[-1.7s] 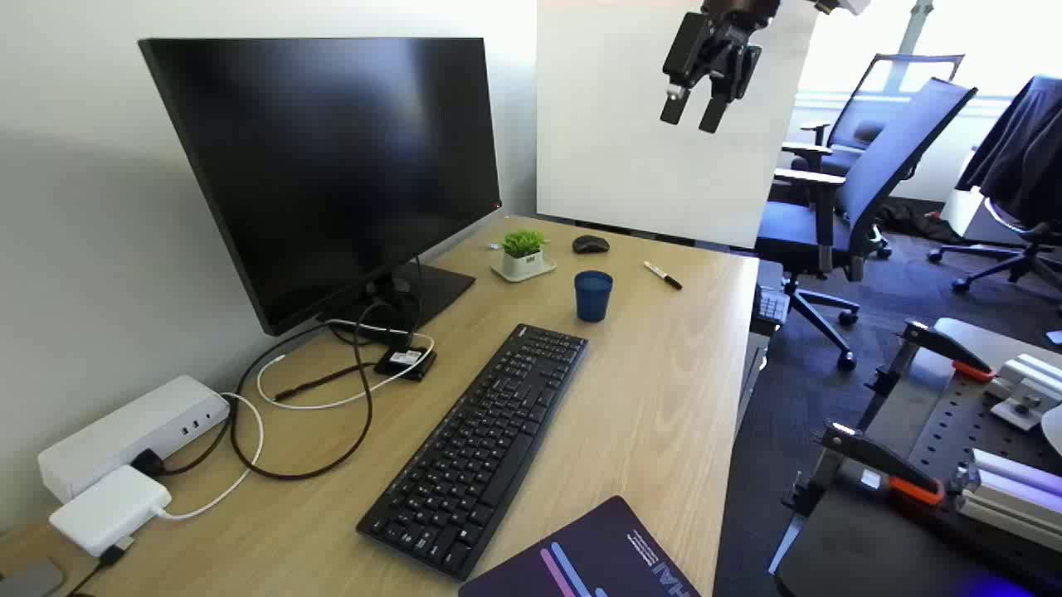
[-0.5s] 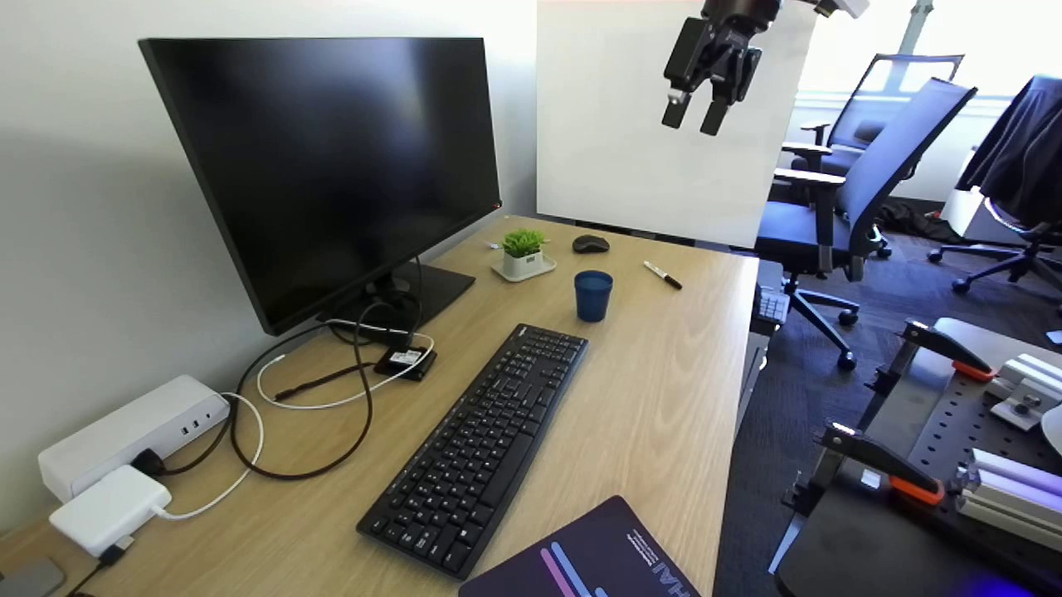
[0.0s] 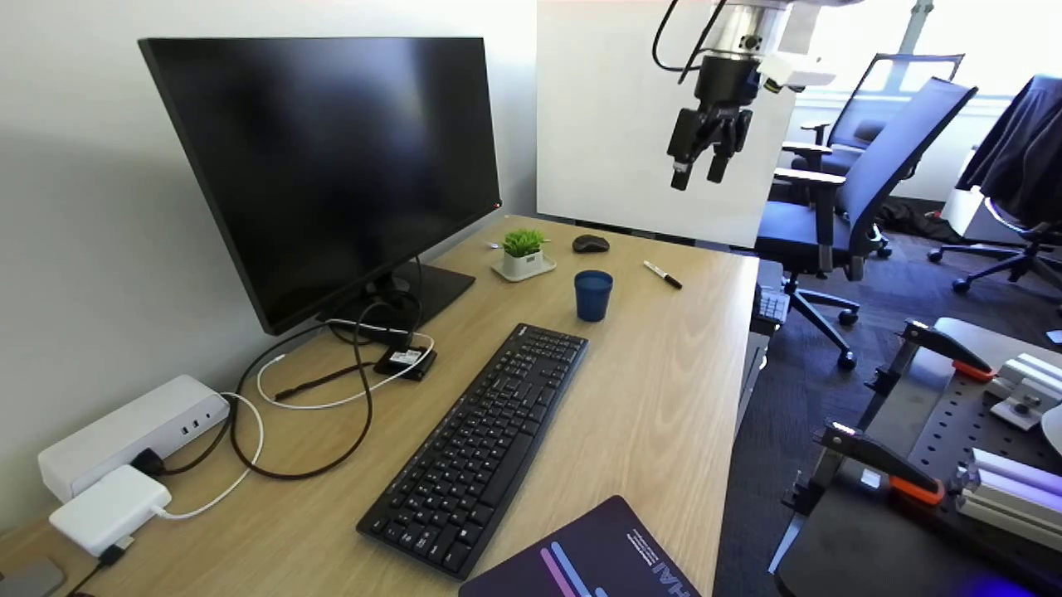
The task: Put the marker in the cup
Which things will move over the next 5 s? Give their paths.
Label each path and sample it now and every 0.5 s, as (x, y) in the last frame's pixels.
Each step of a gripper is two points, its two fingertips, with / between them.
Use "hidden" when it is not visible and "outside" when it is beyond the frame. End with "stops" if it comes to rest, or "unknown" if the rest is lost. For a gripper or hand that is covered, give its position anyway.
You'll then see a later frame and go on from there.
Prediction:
black and white marker: (662, 275) (662, 275) (662, 275) (662, 275) (662, 275) (662, 275) (660, 275) (653, 273) (645, 238) (633, 188) (622, 177)
gripper: (711, 179)/(680, 187) (718, 218)/(684, 226) (708, 251)/(673, 260) (705, 268)/(671, 277) (696, 268)/(663, 276) (687, 276)/(656, 284) (678, 282)/(660, 287) (669, 284)/(663, 286) (660, 250)/(653, 251) (653, 182)/(644, 182) (621, 175)/(611, 172)

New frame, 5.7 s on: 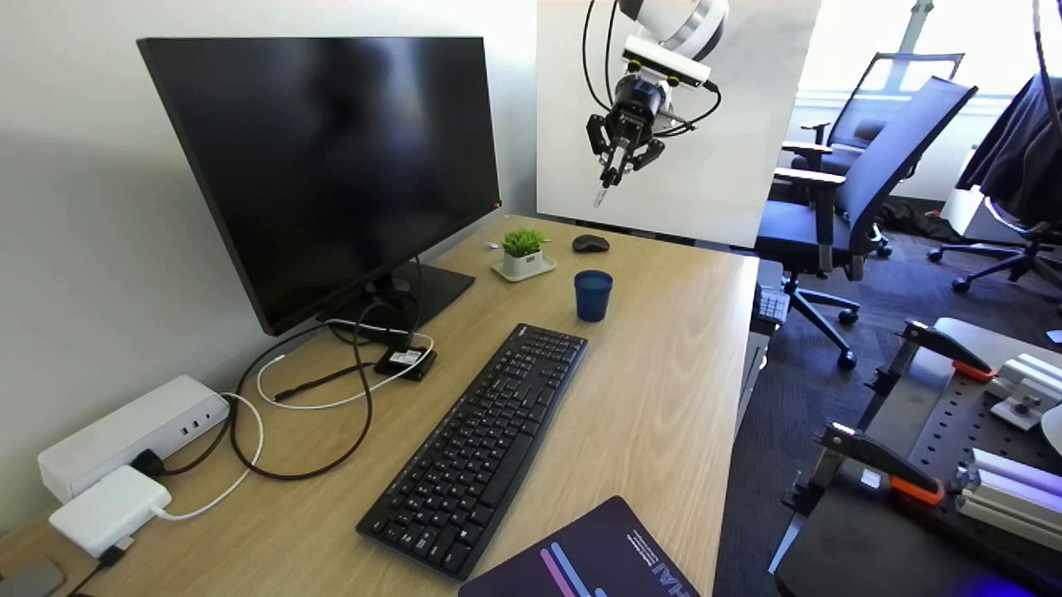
black and white marker: (607, 186) (600, 212) (593, 229) (596, 239) (602, 256) (609, 271) (608, 261) (603, 255) (597, 260) (595, 269) (593, 277)
gripper: (617, 185)/(607, 181) (611, 204)/(601, 200) (601, 222)/(591, 218) (603, 231)/(594, 227) (610, 247)/(601, 243) (617, 266)/(608, 262) (616, 257)/(606, 253) (609, 242)/(600, 238) (604, 255)/(595, 251) (603, 284)/(594, 281) (610, 281)/(596, 276)

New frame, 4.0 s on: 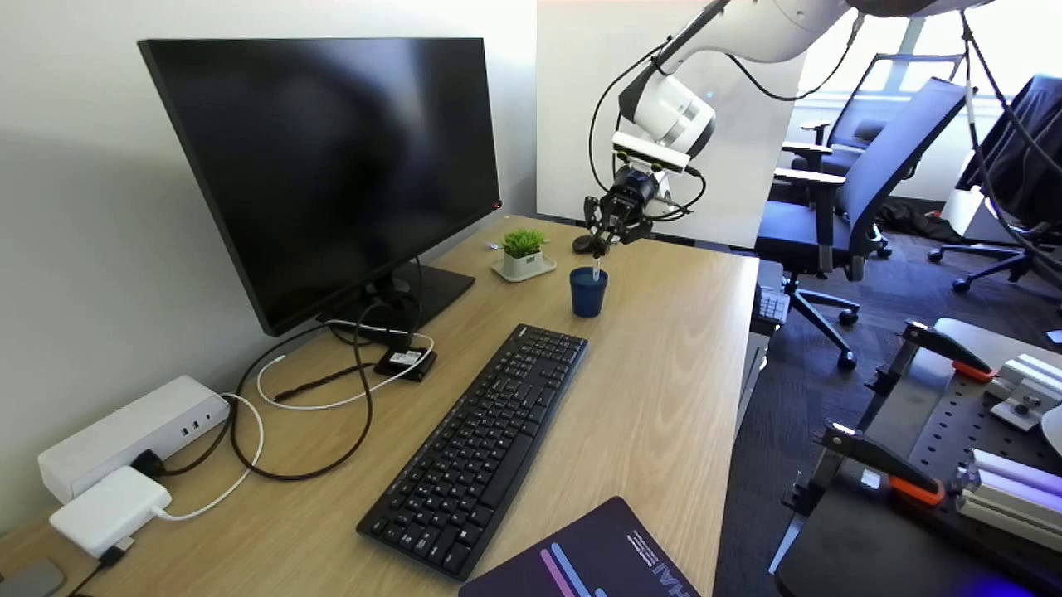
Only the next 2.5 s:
black and white marker: (597, 260) (595, 269) (593, 277) stops
gripper: (604, 255)/(595, 251) (603, 284)/(594, 281) (610, 281)/(596, 276) (617, 246)/(580, 231) (624, 162)/(580, 146) (678, 115)/(637, 111)

